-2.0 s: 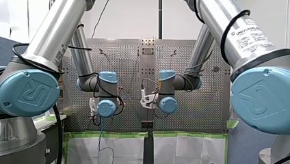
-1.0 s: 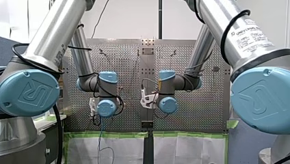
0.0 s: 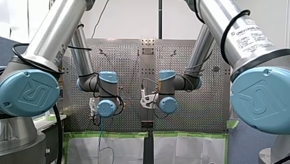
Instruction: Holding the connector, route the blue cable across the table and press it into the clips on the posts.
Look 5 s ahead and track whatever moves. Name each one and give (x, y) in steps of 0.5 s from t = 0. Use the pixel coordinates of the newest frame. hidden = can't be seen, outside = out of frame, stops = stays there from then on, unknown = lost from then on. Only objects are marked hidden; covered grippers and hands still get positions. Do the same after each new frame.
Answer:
blue cable with connector: (111, 127) (111, 127) (111, 127) (110, 128) (108, 128) (105, 128) (104, 125) (103, 115) (101, 106) (99, 101) (97, 99)
robot's left gripper: (118, 99) (118, 99) (118, 99) (118, 99) (110, 99) (104, 102) (109, 97) (104, 85) (100, 71) (96, 61) (95, 58)
robot's right gripper: (155, 98) (155, 98) (155, 98) (155, 112) (155, 114) (155, 114) (149, 105) (142, 85) (137, 63) (132, 68) (128, 63)

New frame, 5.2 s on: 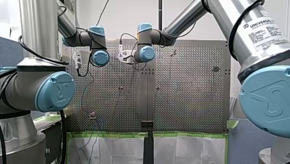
robot's left gripper: (95, 55) (94, 52) (94, 52) (92, 52) (91, 52) (91, 54) (89, 56) (88, 59) (91, 59) (93, 55) (101, 53)
robot's right gripper: (128, 61) (126, 61) (125, 53) (124, 51) (124, 42) (123, 47) (124, 51) (125, 56) (127, 61) (130, 65) (131, 65)

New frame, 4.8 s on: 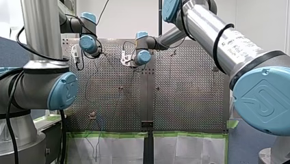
robot's left gripper: (97, 52) (106, 51) (115, 50) (115, 57) (113, 57) (111, 56) (111, 55) (112, 60) (109, 66) (109, 78) (108, 88)
robot's right gripper: (131, 65) (132, 66) (135, 66) (135, 66) (135, 66) (136, 66) (135, 66) (136, 71) (136, 80) (133, 84) (135, 87)

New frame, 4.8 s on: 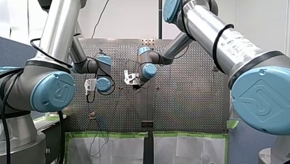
robot's left gripper: (108, 84) (109, 89) (112, 89) (112, 90) (112, 85) (110, 84) (110, 85) (109, 87) (110, 86) (116, 83) (121, 84)
robot's right gripper: (134, 87) (135, 87) (137, 88) (138, 87) (142, 86) (143, 84) (143, 85) (143, 85) (142, 85) (143, 85) (145, 85)

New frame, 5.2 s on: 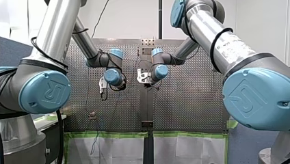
blue cable with connector: (101, 96) (101, 96) (101, 96) (101, 96) (101, 96) (101, 96) (101, 96) (101, 95) (100, 92) (100, 90) (99, 87)
robot's left gripper: (124, 85) (127, 87) (129, 81) (128, 84) (130, 85) (132, 87) (132, 87) (132, 87) (130, 76) (130, 64) (129, 53)
robot's right gripper: (145, 85) (146, 85) (145, 85) (146, 85) (146, 85) (146, 85) (146, 85) (147, 80) (148, 69) (150, 59) (153, 48)

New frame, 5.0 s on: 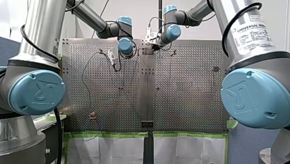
robot's left gripper: (129, 53) (132, 52) (131, 52) (131, 54) (129, 55) (129, 57) (130, 56) (133, 50) (140, 43) (147, 45) (147, 47)
robot's right gripper: (153, 48) (150, 48) (150, 51) (153, 49) (157, 51) (157, 51) (159, 52) (161, 51) (163, 50) stops

